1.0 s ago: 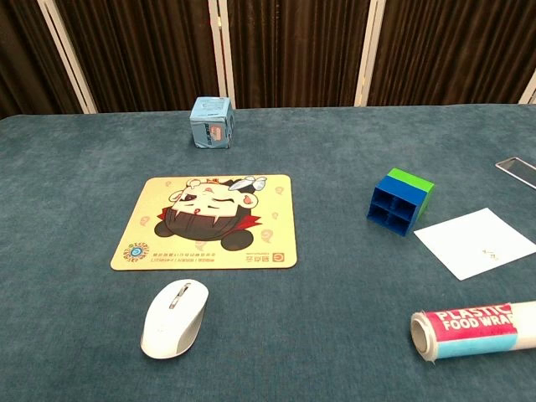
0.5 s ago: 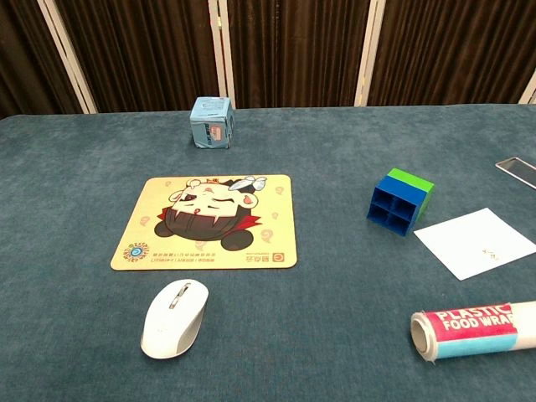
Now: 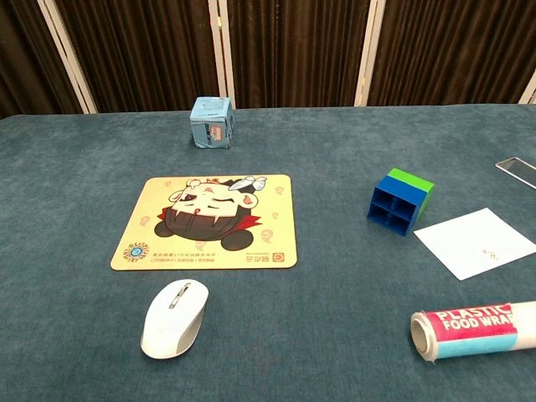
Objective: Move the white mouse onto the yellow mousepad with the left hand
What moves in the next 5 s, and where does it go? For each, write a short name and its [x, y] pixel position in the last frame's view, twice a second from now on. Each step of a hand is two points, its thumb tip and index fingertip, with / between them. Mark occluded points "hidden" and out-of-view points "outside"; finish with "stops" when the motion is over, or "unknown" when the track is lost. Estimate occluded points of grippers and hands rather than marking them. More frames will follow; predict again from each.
white computer mouse: [174, 319] [174, 319] [174, 319] [174, 319] [174, 319] [172, 320] [172, 317] [186, 258] [198, 218] [207, 210] [209, 210]
five-fingered robot hand: outside [0, 176]/[50, 137] [40, 231]/[117, 200] [89, 294]/[178, 276] [119, 314]/[217, 293] [131, 321]/[211, 304] [143, 317]/[206, 305] [159, 259]/[215, 249] [175, 218]/[224, 209] [186, 209]/[229, 199] [188, 208]/[231, 199]

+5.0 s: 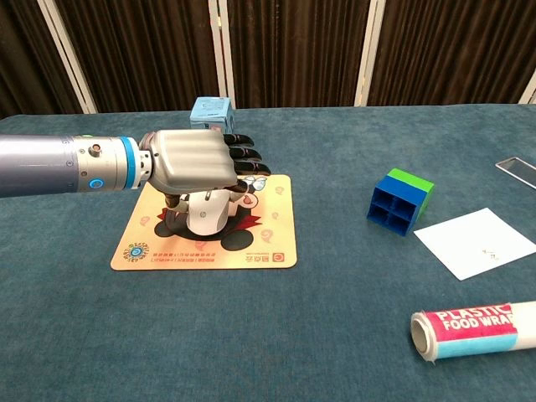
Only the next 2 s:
five-fingered robot hand: [188, 208]/[231, 199] [193, 201]/[257, 186] [178, 187]/[245, 166] [83, 153]/[152, 87] outside

